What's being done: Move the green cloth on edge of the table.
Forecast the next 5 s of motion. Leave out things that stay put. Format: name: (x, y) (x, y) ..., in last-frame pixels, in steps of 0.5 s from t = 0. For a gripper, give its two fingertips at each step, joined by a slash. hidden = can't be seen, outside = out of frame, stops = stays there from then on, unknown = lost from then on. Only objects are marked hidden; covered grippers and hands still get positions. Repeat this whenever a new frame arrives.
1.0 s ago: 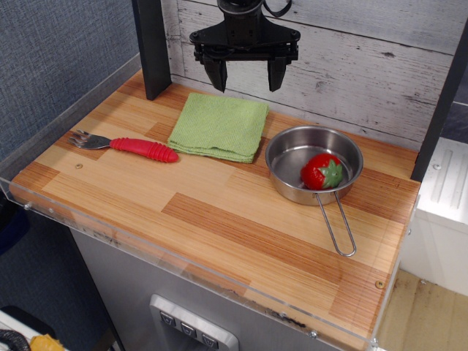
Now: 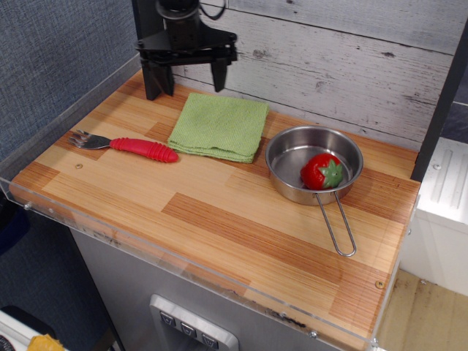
green cloth: (220, 127) (220, 127) (220, 127) (224, 131) (230, 143) (230, 170) (228, 202) (227, 232) (227, 232) (219, 218) (209, 218)
small steel pan: (314, 167) (314, 167) (314, 167) (314, 167) (314, 167) (326, 175) (335, 183) (341, 190) stops
red toy strawberry: (322, 173) (322, 173) (322, 173) (322, 173) (322, 173) (335, 178) (344, 183) (350, 186) stops
black robot gripper: (170, 95)/(219, 91) (179, 106)/(226, 103) (189, 117)/(233, 115) (192, 120)/(236, 118) (198, 132)/(242, 131) (201, 156)/(248, 157) (195, 185)/(245, 186) (187, 212)/(242, 212) (188, 206)/(245, 205) (187, 184)/(245, 180) (185, 156)/(247, 146)

